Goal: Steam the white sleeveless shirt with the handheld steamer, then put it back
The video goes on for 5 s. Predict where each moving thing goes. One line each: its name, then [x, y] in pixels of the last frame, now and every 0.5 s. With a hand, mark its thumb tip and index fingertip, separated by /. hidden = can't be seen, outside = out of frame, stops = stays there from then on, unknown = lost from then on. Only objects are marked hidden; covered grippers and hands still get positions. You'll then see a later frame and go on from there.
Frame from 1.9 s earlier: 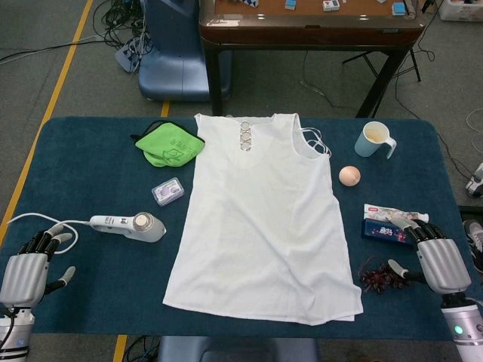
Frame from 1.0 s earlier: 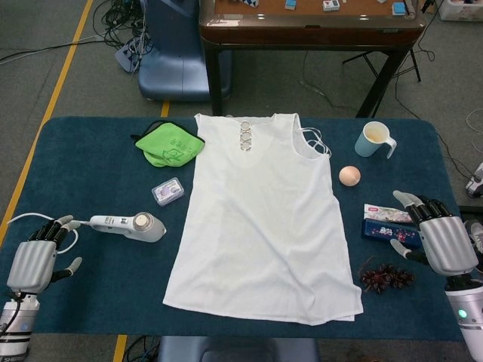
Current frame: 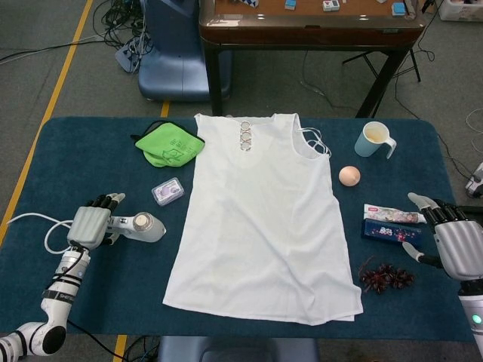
white handheld steamer: [131, 227] [131, 227] [132, 227] [136, 225] [141, 224] [153, 224] [184, 227] [203, 226] [213, 225] [221, 225] [224, 228]
left robot hand: [118, 235]/[123, 195] [115, 233]/[122, 204] [119, 232]/[125, 207] [123, 231]/[129, 210] [127, 230]/[132, 208] [137, 230]/[142, 207] [167, 230]/[174, 207] [186, 228]/[195, 206] [196, 227]/[205, 206] [205, 227]/[213, 205] [209, 229]/[219, 208]
right robot hand: [404, 243]/[409, 195] [405, 244]/[411, 195] [407, 246]/[413, 198] [407, 248]/[413, 199] [398, 252]/[401, 204] [377, 256]/[371, 216] [340, 262]/[317, 238] [321, 271]/[297, 249] [312, 295]/[294, 255] [314, 299]/[297, 259] [313, 297]/[299, 256]

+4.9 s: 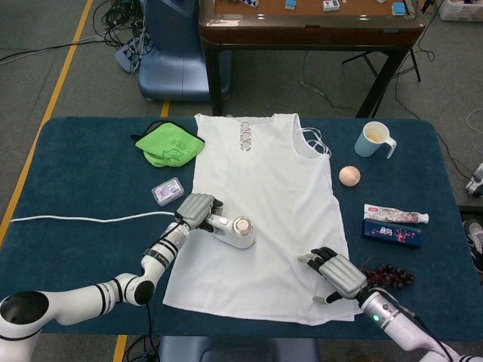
white handheld steamer: [227, 228] [214, 225] [205, 221] [217, 216] [222, 207] [211, 200] [202, 207] [199, 225] [202, 214] [202, 197] [200, 205]
left robot hand: [212, 229]/[221, 209] [199, 226]/[208, 206] [191, 222]/[200, 202] [202, 217]/[212, 196] [209, 208]/[217, 188] [199, 202]/[205, 182] [189, 210]/[197, 190] [185, 228]/[195, 208] [188, 216]/[197, 196] [189, 200]/[195, 179] [186, 208]/[194, 188]
right robot hand: [313, 299]/[298, 258] [314, 290]/[300, 249] [313, 282]/[301, 241] [310, 278]/[299, 238] [311, 279]/[300, 239] [311, 281]/[299, 240] stops

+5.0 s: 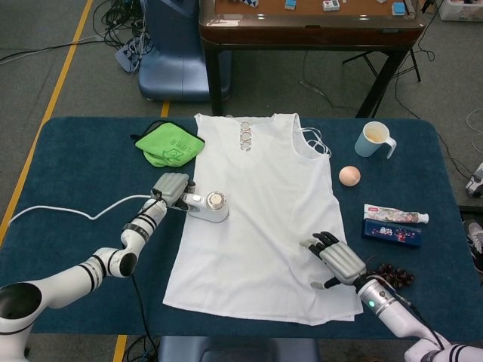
white handheld steamer: [200, 205] [199, 225] [196, 241] [191, 253] [187, 251] [158, 232] [133, 221] [126, 226] stops
left robot hand: [186, 208]/[194, 188] [185, 228]/[195, 207] [181, 244]/[192, 224] [174, 256]/[187, 236] [170, 252]/[183, 232] [143, 236]/[151, 214] [119, 229]/[124, 206] [115, 234]/[120, 204] [114, 236]/[116, 192] [85, 233]/[79, 188] [66, 251]/[56, 208]
right robot hand: [311, 284]/[300, 243] [309, 287]/[298, 245] [311, 288]/[299, 246] [312, 289]/[299, 248] [310, 286]/[299, 244] [324, 267]/[316, 219] [342, 250]/[340, 198] [356, 245]/[358, 192] [362, 243]/[366, 191] [380, 245]/[382, 195] [386, 253]/[389, 203]

